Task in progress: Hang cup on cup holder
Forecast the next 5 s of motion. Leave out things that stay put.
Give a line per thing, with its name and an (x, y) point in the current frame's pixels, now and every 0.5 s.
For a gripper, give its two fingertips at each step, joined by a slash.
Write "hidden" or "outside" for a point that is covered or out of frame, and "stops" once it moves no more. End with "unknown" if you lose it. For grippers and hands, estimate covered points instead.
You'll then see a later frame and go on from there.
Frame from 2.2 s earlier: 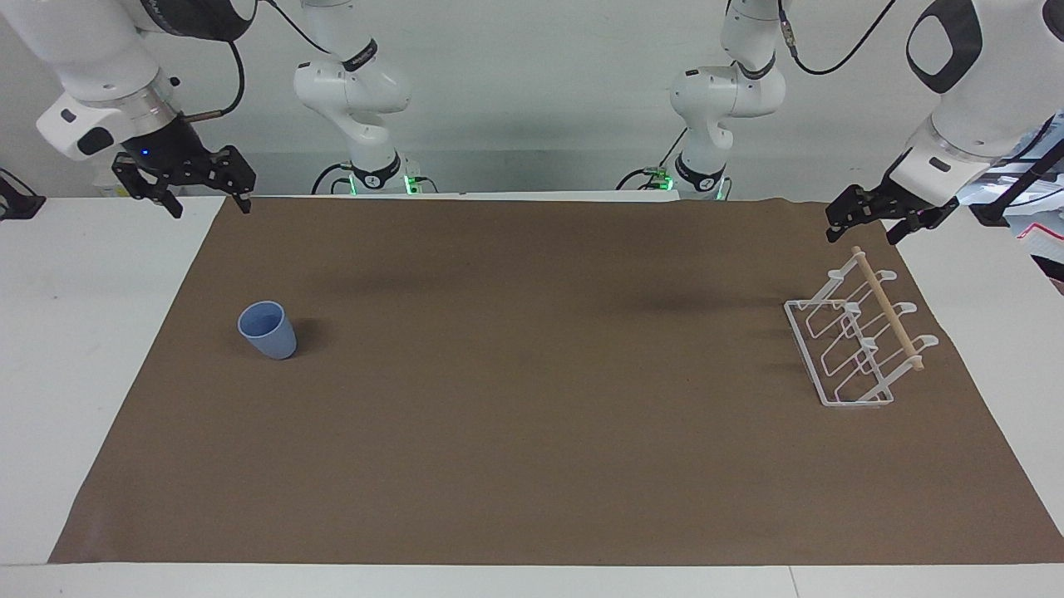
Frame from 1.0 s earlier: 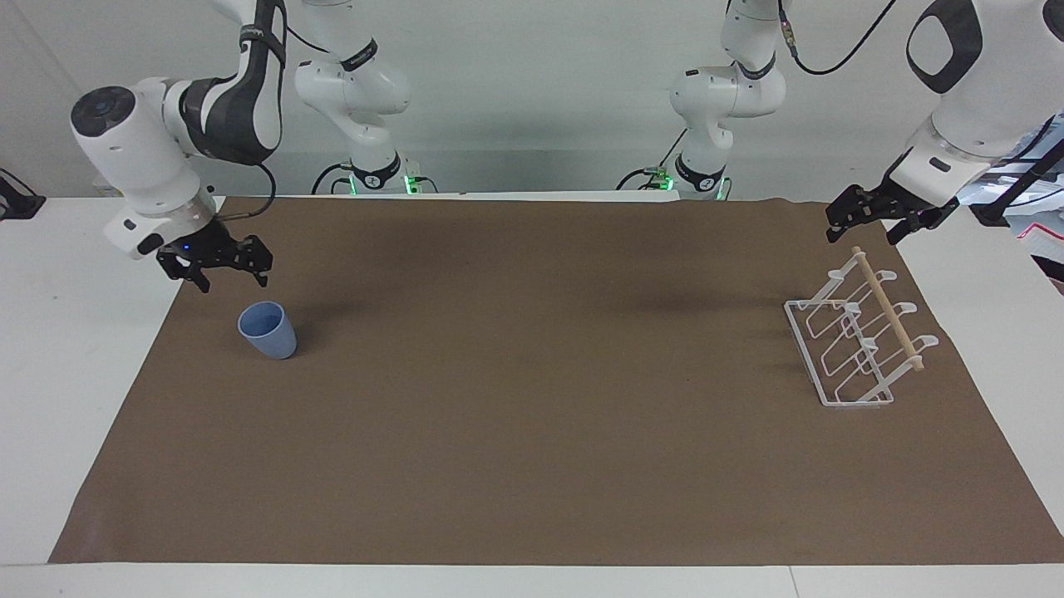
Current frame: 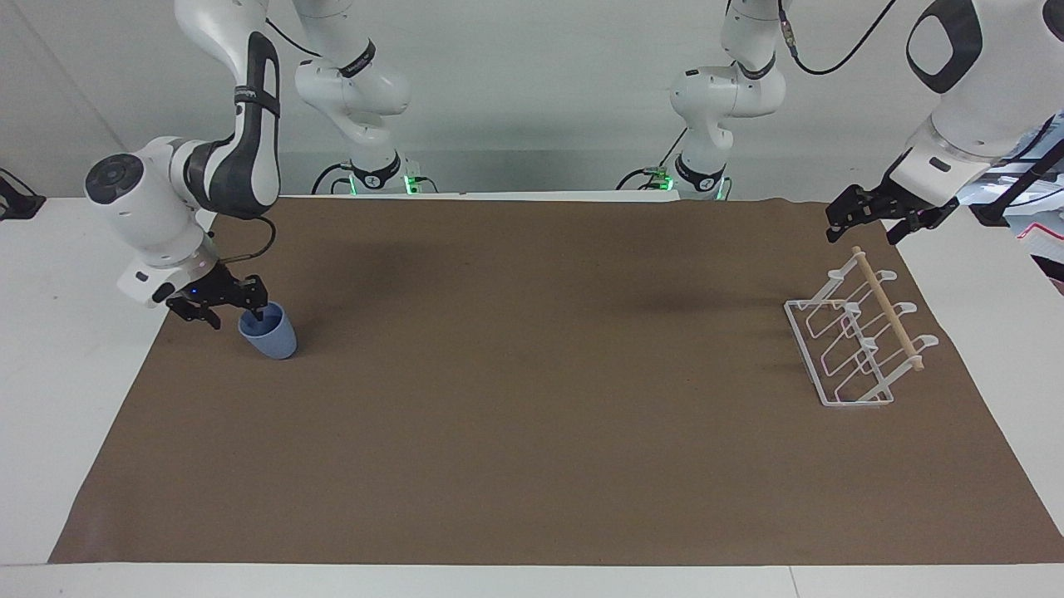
blue plastic cup: (268, 331) (271, 328) (321, 311) (422, 287) (563, 262) (617, 245) (628, 245) (625, 248) (625, 249) (611, 247) (650, 258)
robot's left gripper: (834, 237)/(890, 238) (833, 237)/(889, 238) (815, 236)/(872, 239) (768, 244)/(813, 228) (703, 250)/(711, 213) (676, 272)/(667, 229) (638, 268)/(637, 235) (635, 270)/(635, 237) (635, 270)/(635, 238) (618, 268)/(622, 237) (621, 270)/(624, 240)
robot's right gripper: (219, 325)/(259, 317) (246, 326)/(260, 323) (270, 313)/(272, 312) (404, 291)/(406, 290) (553, 261)/(555, 260) (602, 235)/(603, 234) (609, 244)/(610, 244) (608, 245)/(609, 245) (607, 246)/(609, 245) (568, 243)/(587, 235) (365, 259)/(409, 250)

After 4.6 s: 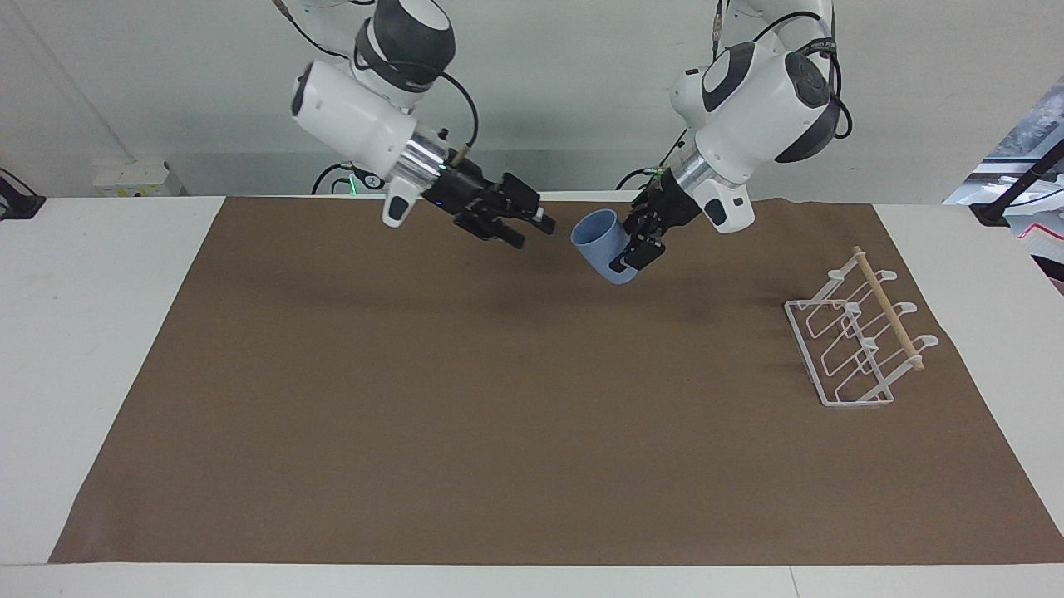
blue plastic cup: (607, 246) (664, 262) (729, 276) (827, 278) (883, 284) (885, 319) (886, 333) (880, 334) (858, 355) (850, 360) (849, 360)
robot's left gripper: (616, 268)/(619, 237) (636, 277)/(640, 247) (733, 296)/(743, 264) (819, 297)/(830, 257) (887, 304)/(879, 261) (893, 338)/(881, 297) (897, 350)/(883, 312) (889, 349)/(875, 312) (881, 357)/(863, 312) (919, 324)/(894, 276) (988, 286)/(964, 232)
robot's right gripper: (522, 244)/(550, 230) (329, 252)/(379, 248) (202, 182)/(264, 189) (188, 193)/(250, 200) (194, 191)/(255, 195) stops

